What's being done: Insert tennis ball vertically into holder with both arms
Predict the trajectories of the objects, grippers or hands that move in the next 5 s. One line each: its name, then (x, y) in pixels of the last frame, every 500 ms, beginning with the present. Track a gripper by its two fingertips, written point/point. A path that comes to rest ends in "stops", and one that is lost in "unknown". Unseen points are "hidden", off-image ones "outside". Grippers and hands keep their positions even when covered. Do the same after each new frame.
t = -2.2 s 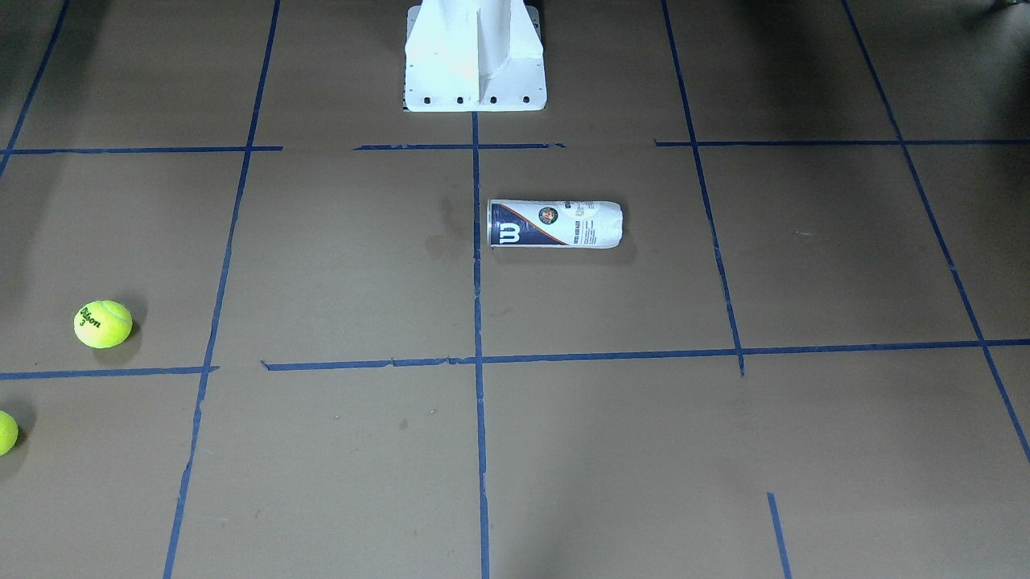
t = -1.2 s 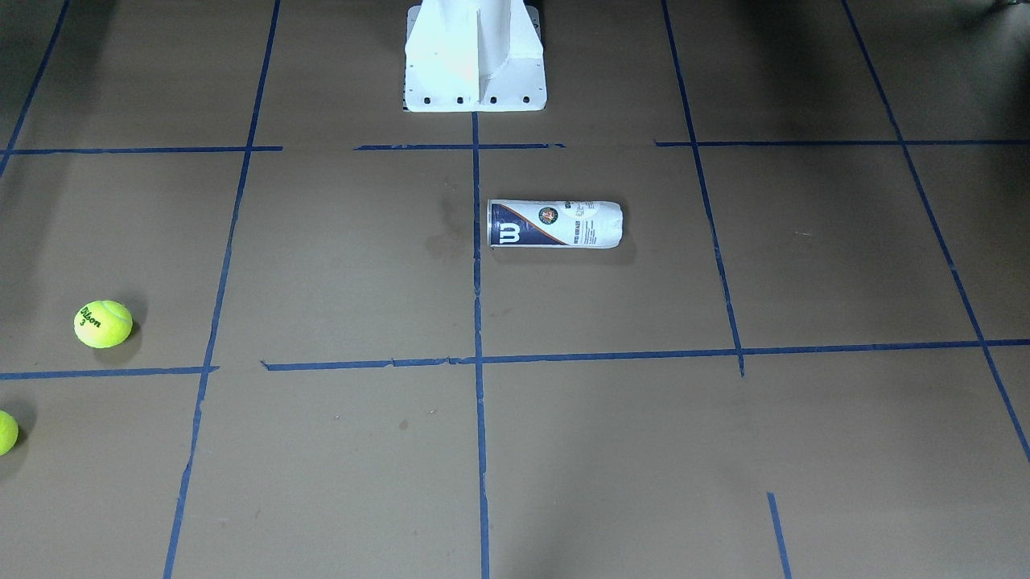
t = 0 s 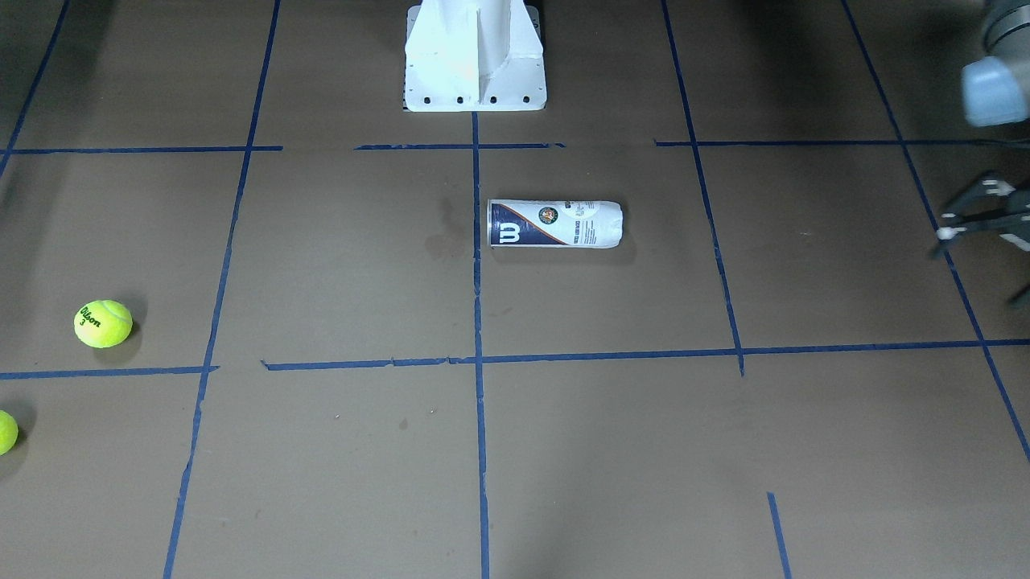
white tennis ball can: (555, 224) (555, 224) (555, 224) (555, 224) (555, 224) (555, 224) (555, 225) (555, 227) (555, 229) (545, 226) (531, 220)
robot's left gripper: (946, 315)/(880, 266) (731, 297)/(685, 239) (605, 247)/(569, 190) (554, 229)/(524, 175) (534, 228)/(516, 183) (525, 223)/(513, 183) (516, 228)/(506, 190) (510, 235)/(501, 197) (510, 253)/(502, 216) (512, 256)/(505, 222) (497, 253)/(491, 223)

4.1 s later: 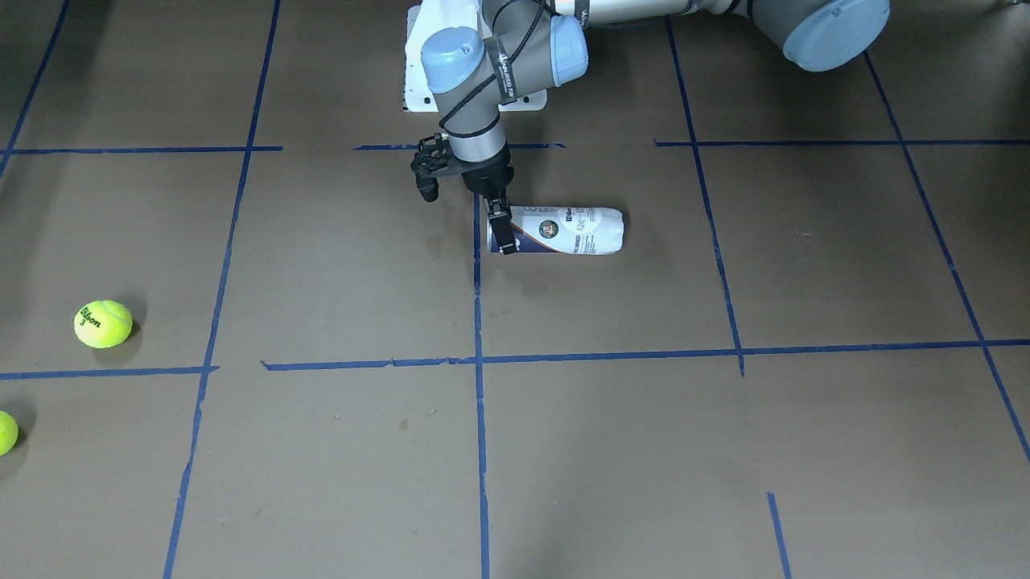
white tennis ball can: (555, 230) (541, 224) (527, 218) (498, 207) (419, 178) (420, 184) (436, 195) (446, 209) (455, 224) (462, 234) (466, 237)
robot's left gripper: (510, 255)/(503, 218) (511, 255)/(505, 224) (485, 246)/(479, 216) (436, 220)/(425, 189) (380, 190)/(355, 153) (388, 153)/(355, 106) (426, 183)/(390, 137) (455, 235)/(420, 191) (462, 247)/(428, 205) (466, 250)/(432, 210) (468, 253)/(434, 211)

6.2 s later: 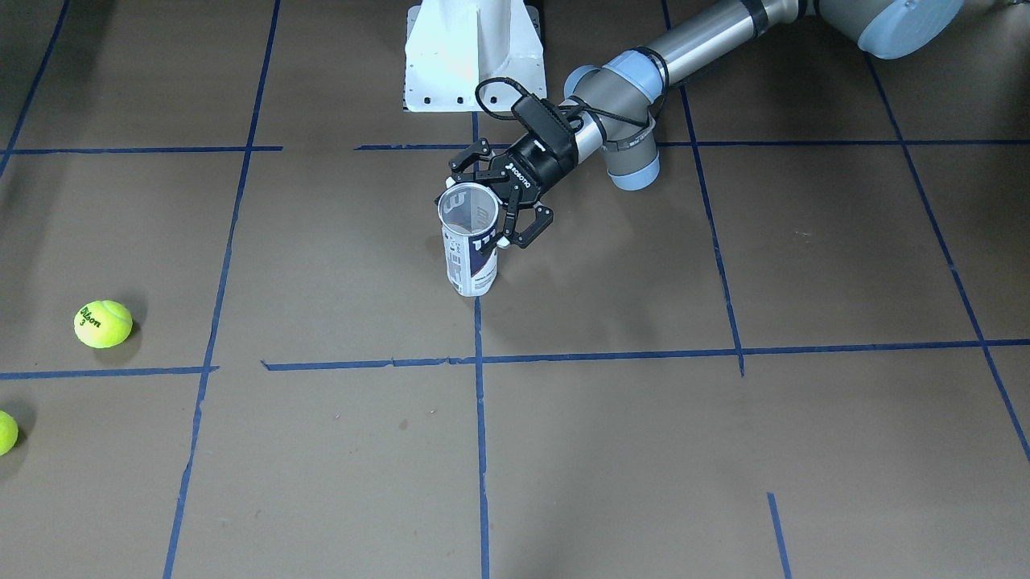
yellow tennis ball with logo: (103, 323) (103, 323) (103, 323) (103, 323) (103, 323) (103, 323) (104, 323) (113, 319) (149, 293) (223, 233) (309, 205)
robot's right gripper: outside outside (50, 275)/outside (92, 302)/(26, 333) (119, 306)/(57, 336) (125, 312)/(66, 342) (133, 315)/(75, 345) (140, 315)/(98, 339) (186, 299)/(141, 322) (269, 225)/(219, 245) (399, 173)/(348, 190)

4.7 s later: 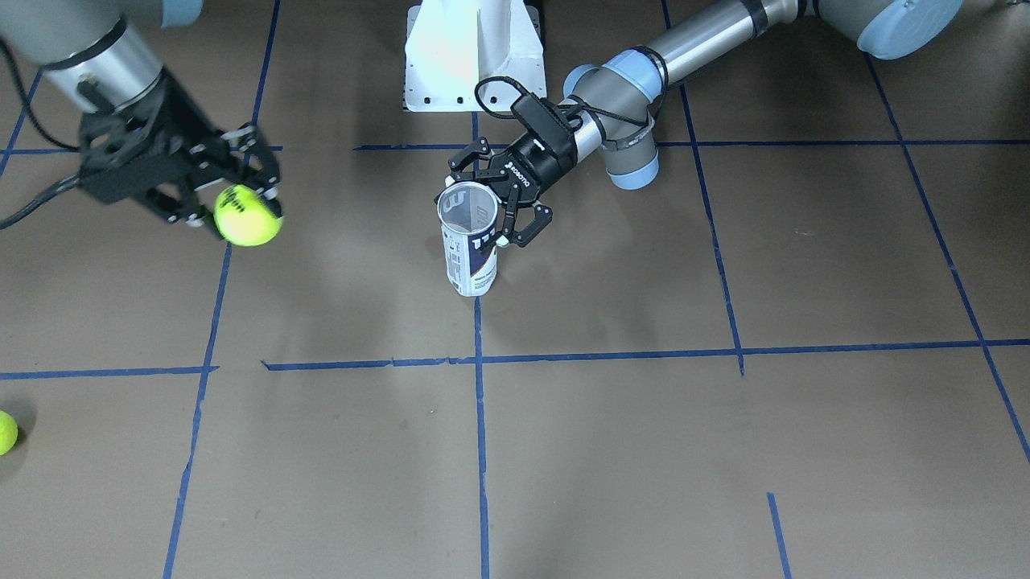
yellow tennis ball with logo: (248, 214) (338, 200) (429, 186) (469, 180) (472, 179) (471, 179) (468, 181) hidden hidden hidden hidden
robot's right gripper: (310, 200)/(259, 219) (433, 166)/(381, 183) (488, 179)/(436, 192) (501, 186)/(449, 198) (501, 185)/(450, 196) (499, 185)/(448, 196) (493, 189)/(442, 200) (493, 190)/(436, 202) (501, 183)/(428, 199) (484, 181)/(409, 200) (387, 213)/(307, 239)

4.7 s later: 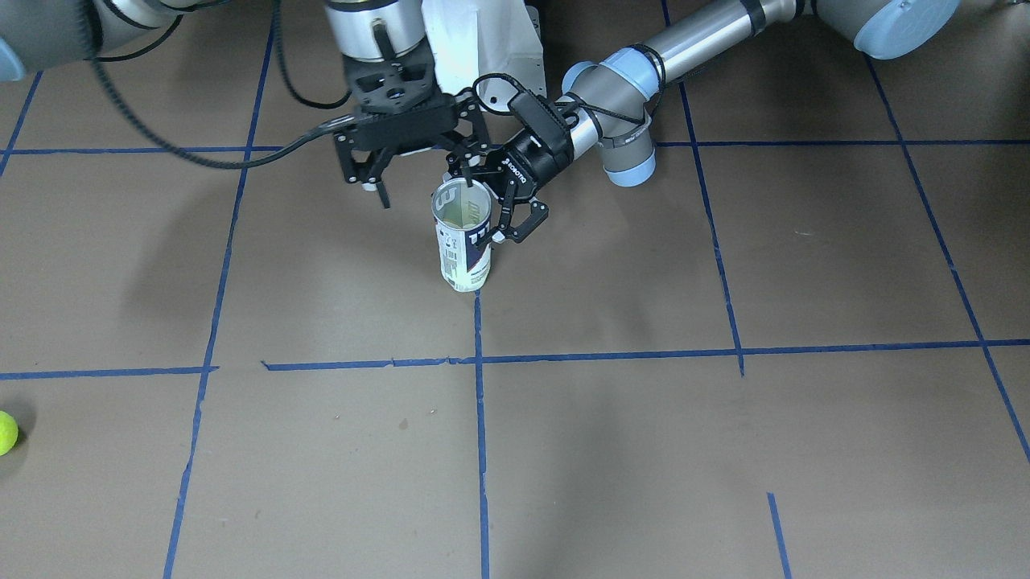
robot's right gripper: (462, 187)/(386, 207) (336, 230)/(254, 260) (173, 266)/(83, 307) (52, 311)/outside outside outside outside outside outside (8, 407)/outside (7, 415)/outside

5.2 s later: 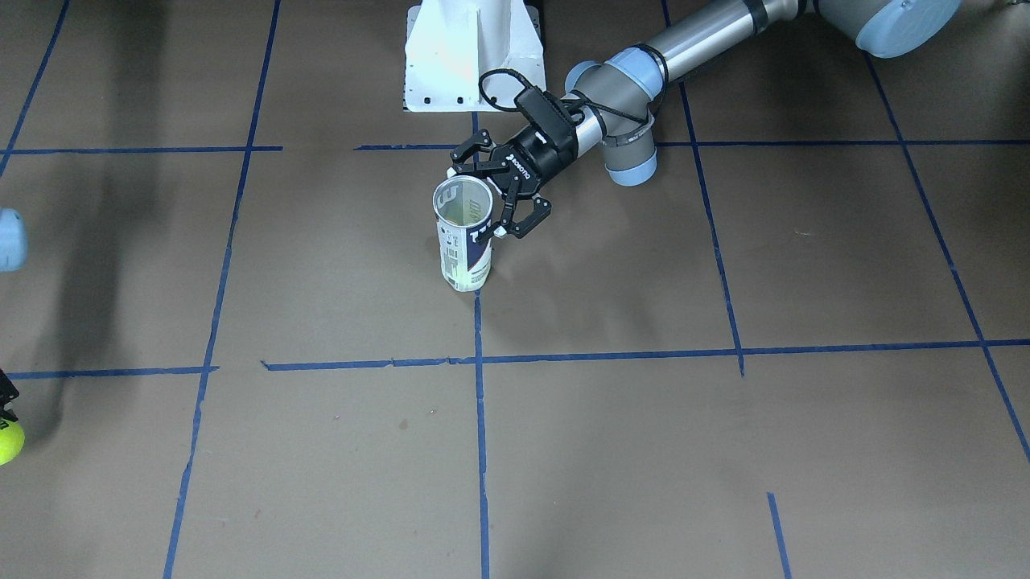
plain yellow tennis ball: (2, 439) (14, 438) (144, 346) (278, 252) (337, 218) (387, 191) (437, 165) (453, 193) (459, 233) stops
robot's left gripper: (474, 246)/(437, 202) (473, 245)/(436, 201) (471, 245)/(434, 200) (469, 244)/(432, 200) (468, 244)/(431, 200) (467, 244)/(430, 199) (466, 243)/(429, 199) (466, 243)/(429, 199) (466, 243)/(429, 198) (467, 241)/(429, 194) (464, 230)/(424, 180)
robot's right gripper: (6, 422)/outside (48, 414)/outside (155, 335)/(103, 358) (296, 243)/(247, 261) (416, 171)/(370, 185) (457, 152)/(412, 166) (469, 149)/(423, 164) (479, 140)/(410, 162) (479, 138)/(410, 161) (476, 139)/(406, 162) (461, 141)/(389, 166)

